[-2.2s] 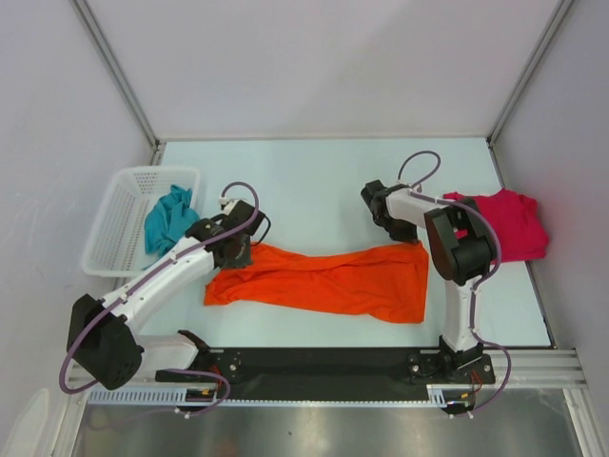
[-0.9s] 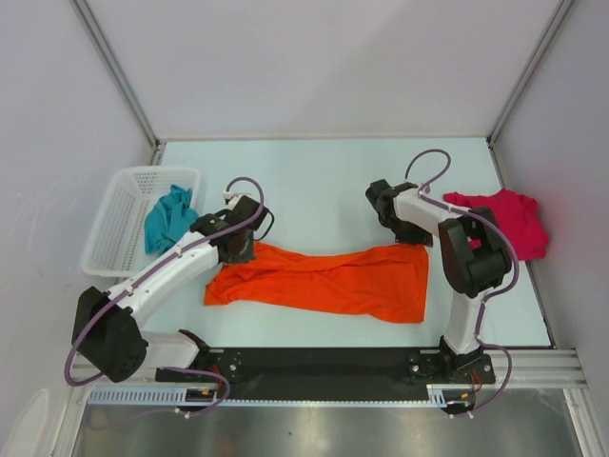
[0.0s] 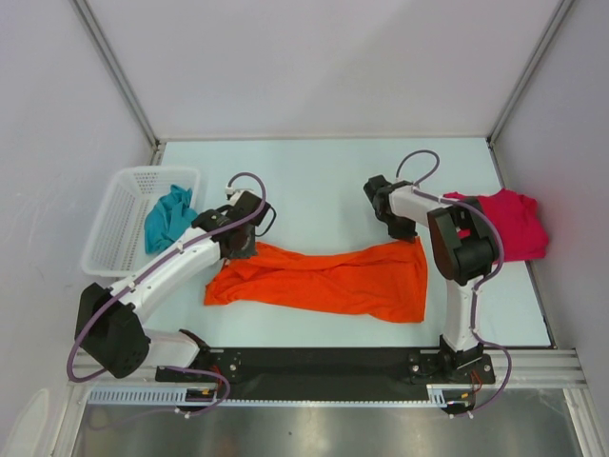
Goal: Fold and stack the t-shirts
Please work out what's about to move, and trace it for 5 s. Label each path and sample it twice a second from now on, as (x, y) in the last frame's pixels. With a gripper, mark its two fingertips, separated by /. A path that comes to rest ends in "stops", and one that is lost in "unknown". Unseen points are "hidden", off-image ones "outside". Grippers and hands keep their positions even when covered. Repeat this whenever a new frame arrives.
orange t-shirt: (328, 281) (328, 281) (328, 281) (329, 279) (329, 278) (330, 276) (328, 274) (321, 278) (317, 282) stops
robot's left gripper: (241, 252)/(241, 252) (240, 252)/(240, 252) (240, 252)/(240, 252) (240, 252)/(240, 252) (241, 249)/(241, 249) (243, 244)/(243, 244) (239, 239)/(239, 239) (228, 245)/(228, 245) (228, 261)/(228, 261) (223, 263)/(240, 262) (230, 259)/(242, 258)
robot's right gripper: (414, 240)/(414, 240) (415, 241)/(415, 241) (415, 241)/(422, 241) (417, 237)/(424, 238) (419, 237)/(419, 237) (424, 236)/(424, 236) (428, 223)/(428, 223) (424, 258)/(424, 258) (423, 276)/(423, 276) (420, 277)/(423, 277) (406, 268)/(408, 268)

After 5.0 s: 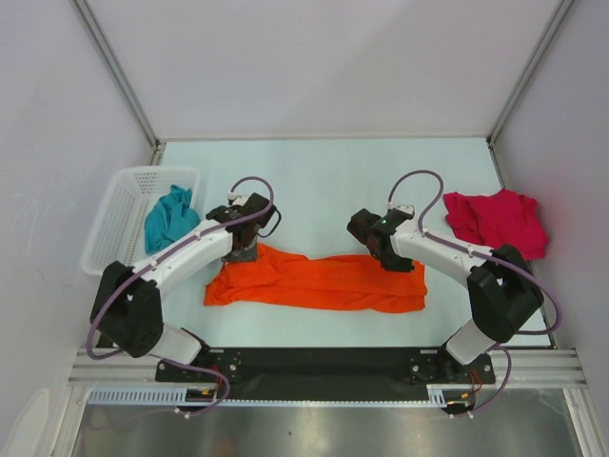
robot's left gripper: (230, 259)/(242, 258) (228, 244)/(237, 244) (229, 254)/(236, 254) (228, 266)/(233, 266) (237, 284)/(237, 284) (231, 287)/(232, 287) (244, 259)/(244, 259) (244, 258)/(244, 258) (240, 274)/(240, 274) (243, 285)/(243, 285) (243, 297)/(243, 297)

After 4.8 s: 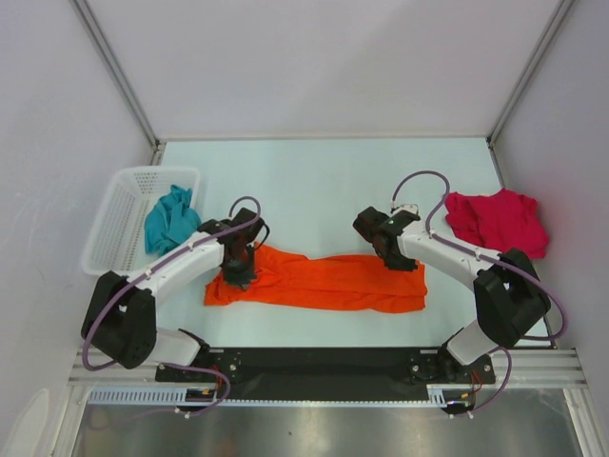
orange t-shirt: (314, 281) (314, 281) (314, 281) (314, 281) (314, 281) (314, 281) (314, 281) (318, 268) (313, 253) (309, 245) (308, 244)
robot's left gripper: (245, 288)/(245, 288) (240, 298)/(240, 298) (260, 263)/(260, 263) (259, 272)/(259, 272) (257, 271)/(257, 271) (242, 289)/(242, 289) (243, 293)/(243, 293) (244, 256)/(244, 256) (252, 216)/(252, 216) (258, 200)/(258, 200) (261, 207)/(262, 207)
robot's right gripper: (408, 267)/(410, 267) (407, 267)/(409, 268) (410, 264)/(412, 264) (409, 269)/(412, 270) (392, 256)/(396, 256) (380, 243)/(384, 243) (393, 226)/(398, 226) (403, 228)/(408, 229) (407, 228)/(412, 228) (414, 227)/(419, 228) (408, 233)/(413, 234)

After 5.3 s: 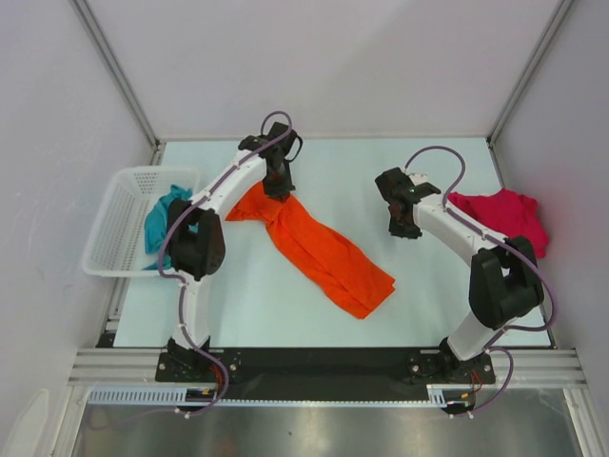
orange t-shirt: (308, 244) (308, 244) (308, 244) (310, 245) (309, 266) (304, 278) (305, 278) (305, 279) (304, 282) stops
robot's left gripper: (282, 201)/(283, 201) (304, 249)/(305, 249) (328, 262)/(329, 262) (330, 280)/(330, 280) (327, 310)/(327, 310) (319, 310)/(319, 310) (329, 309)/(329, 309) (330, 328)/(330, 328) (291, 357)/(291, 357) (286, 327)/(286, 327) (235, 270)/(235, 270)
robot's right gripper: (404, 235)/(409, 236) (408, 234)/(413, 235) (412, 234)/(417, 235) (426, 228)/(431, 229) (430, 228)/(435, 229) (429, 229)/(434, 231) (428, 222)/(433, 223) (433, 213)/(438, 215) (408, 206)/(413, 207) (337, 181)/(345, 181) (308, 187)/(323, 187)

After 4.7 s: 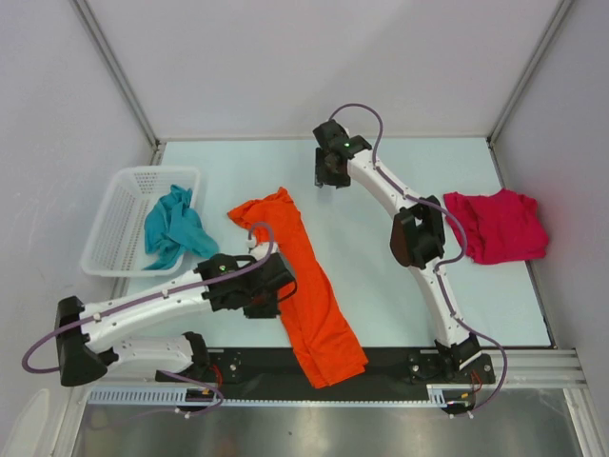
orange t-shirt: (302, 287) (302, 287) (302, 286) (304, 279) (314, 258) (317, 253) stops
robot's left gripper: (274, 314)/(274, 314) (223, 261)/(224, 260) (222, 254)/(223, 254) (223, 253)/(223, 253) (226, 257)/(226, 256) (240, 275)/(241, 275) (276, 316)/(276, 316) (282, 338)/(282, 338) (270, 326)/(270, 326) (265, 315)/(265, 315) (271, 325)/(271, 325)
robot's right gripper: (323, 185)/(337, 186) (295, 195)/(310, 194) (273, 220)/(288, 217) (289, 206)/(303, 207) (325, 186)/(339, 189) (333, 177)/(348, 178) (332, 210)/(349, 209) (342, 236)/(361, 236) (346, 301)/(366, 301) (332, 321)/(352, 320) (332, 329)/(351, 329)

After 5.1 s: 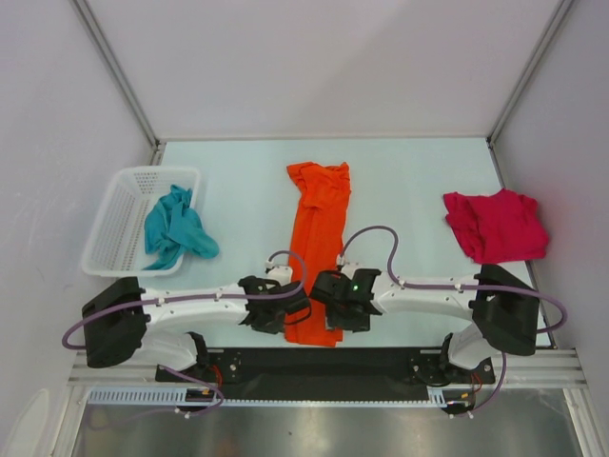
robot's left gripper: (271, 326)/(271, 326) (272, 321)/(272, 321) (276, 318)/(276, 318) (281, 306)/(284, 306) (237, 247)/(251, 253) (211, 236)/(230, 242) (252, 213)/(283, 222) (269, 309)/(294, 302) (262, 319)/(287, 314) (267, 319)/(291, 314) (269, 324)/(292, 318)
robot's right gripper: (332, 329)/(352, 329) (337, 331)/(356, 332) (337, 328)/(356, 329) (321, 318)/(340, 319) (313, 322)/(333, 322) (324, 319)/(343, 319) (340, 305)/(359, 307) (348, 305)/(367, 308) (342, 308)/(362, 310) (344, 293)/(361, 300) (338, 297)/(354, 304)

